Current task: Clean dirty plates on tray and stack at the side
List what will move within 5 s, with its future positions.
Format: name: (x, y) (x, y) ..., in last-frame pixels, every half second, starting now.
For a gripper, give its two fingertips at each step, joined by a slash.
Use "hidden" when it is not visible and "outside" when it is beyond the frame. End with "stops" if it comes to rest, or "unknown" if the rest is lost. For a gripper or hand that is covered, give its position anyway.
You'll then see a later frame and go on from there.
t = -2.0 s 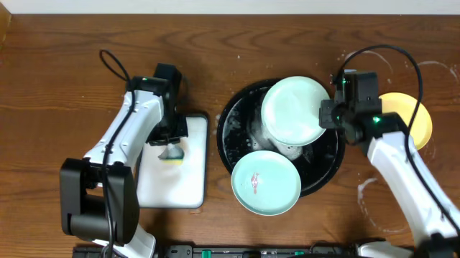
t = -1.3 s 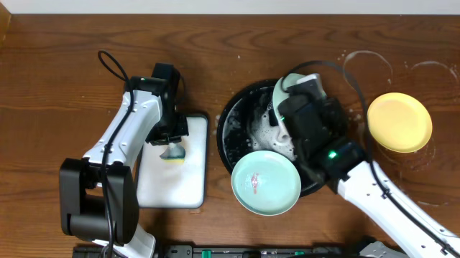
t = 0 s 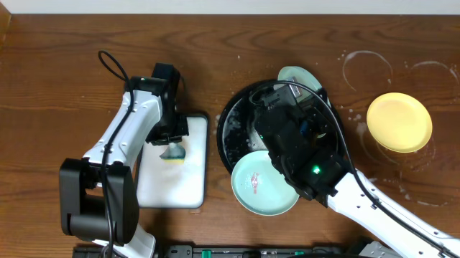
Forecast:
pale green plate: (305, 101) (306, 100) (308, 99) (312, 101) (321, 101) (378, 99) (388, 109) (398, 119) stops
pale green plate: (266, 183) (266, 183) (266, 183) (266, 183) (266, 183) (266, 183) (266, 183) (266, 183) (266, 183) (270, 156) (277, 136)
robot's right gripper: (323, 91)/(323, 91) (323, 91)/(323, 91) (328, 90)/(328, 90) (332, 90)/(332, 90) (350, 96)/(350, 96) (427, 124)/(427, 124) (435, 135)/(442, 147) (367, 112)/(381, 120) (295, 173)/(308, 172) (303, 149)/(303, 149) (309, 132)/(310, 132)

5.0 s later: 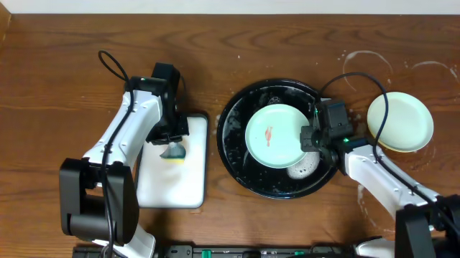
green and yellow sponge: (172, 150) (173, 151) (174, 152) (175, 153) (177, 150) (233, 127) (281, 140) (279, 141) (277, 141) (275, 142) (273, 128)
robot's left gripper: (171, 142)/(175, 141) (171, 139)/(175, 138) (177, 141)/(179, 141) (174, 146)/(177, 146) (173, 140)/(175, 140) (235, 112)/(238, 112) (284, 132)/(287, 132) (257, 130)/(259, 130) (271, 127)/(273, 127) (275, 136)/(277, 136) (248, 123)/(251, 123)

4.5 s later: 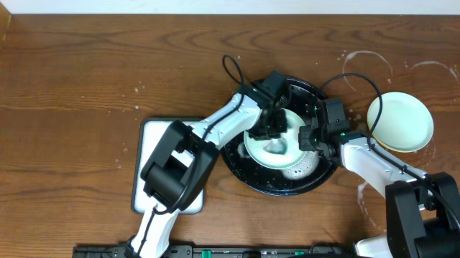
pale green plate: (275, 139) (274, 135) (273, 131) (273, 136) (273, 137) (273, 137) (273, 137) (276, 140) (278, 143) (283, 130) (289, 114)
green and yellow sponge: (275, 142) (273, 128) (270, 115) hidden (224, 117) (266, 119) (250, 119) (218, 129) (186, 139) (176, 145) (172, 149)
robot's left gripper: (275, 136)/(277, 136) (248, 123)/(251, 123) (252, 105)/(255, 105) (204, 87)/(207, 87) (225, 98)/(227, 97) (268, 118)/(269, 118) (257, 105)/(259, 105) (244, 82)/(246, 83) (188, 127)/(191, 127) (164, 148)/(170, 146) (159, 150)/(177, 144)
robot's right gripper: (307, 135)/(307, 135) (303, 136)/(303, 136) (304, 135)/(304, 135) (304, 136)/(304, 136) (305, 134)/(305, 134) (305, 134)/(305, 134) (304, 134)/(304, 134) (304, 135)/(304, 135) (307, 139)/(307, 139) (324, 114)/(324, 114) (313, 103)/(313, 103)

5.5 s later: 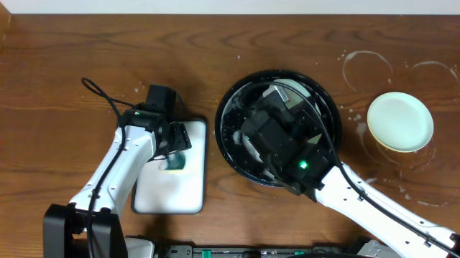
pale green plate: (294, 110) (295, 110) (295, 110) (295, 109) (297, 109) (299, 109) (309, 111) (345, 114) (392, 118) (408, 124) (406, 122)
robot's right gripper: (311, 99)/(311, 99) (312, 99)/(312, 99) (312, 99)/(312, 99) (313, 99)/(313, 99) (313, 99)/(313, 99) (316, 99)/(316, 99) (331, 102)/(331, 102) (379, 115)/(379, 115) (421, 144)/(421, 144) (434, 143)/(437, 150) (390, 114)/(399, 122)

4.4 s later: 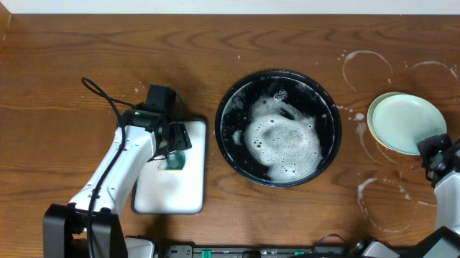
robot's left gripper: (155, 152)/(181, 143) (155, 152)/(181, 143) (155, 152)/(181, 143) (155, 152)/(181, 143) (155, 152)/(181, 143) (155, 152)/(181, 143) (155, 152)/(181, 143) (155, 152)/(181, 143) (154, 151)/(181, 142) (131, 123)/(159, 112) (113, 151)/(139, 140)
robot's right gripper: (434, 149)/(434, 150) (406, 119)/(414, 129) (307, 120)/(321, 117) (283, 143)/(313, 131) (322, 137)/(364, 123) (330, 149)/(373, 142) (327, 147)/(368, 140) (326, 150)/(366, 144) stops

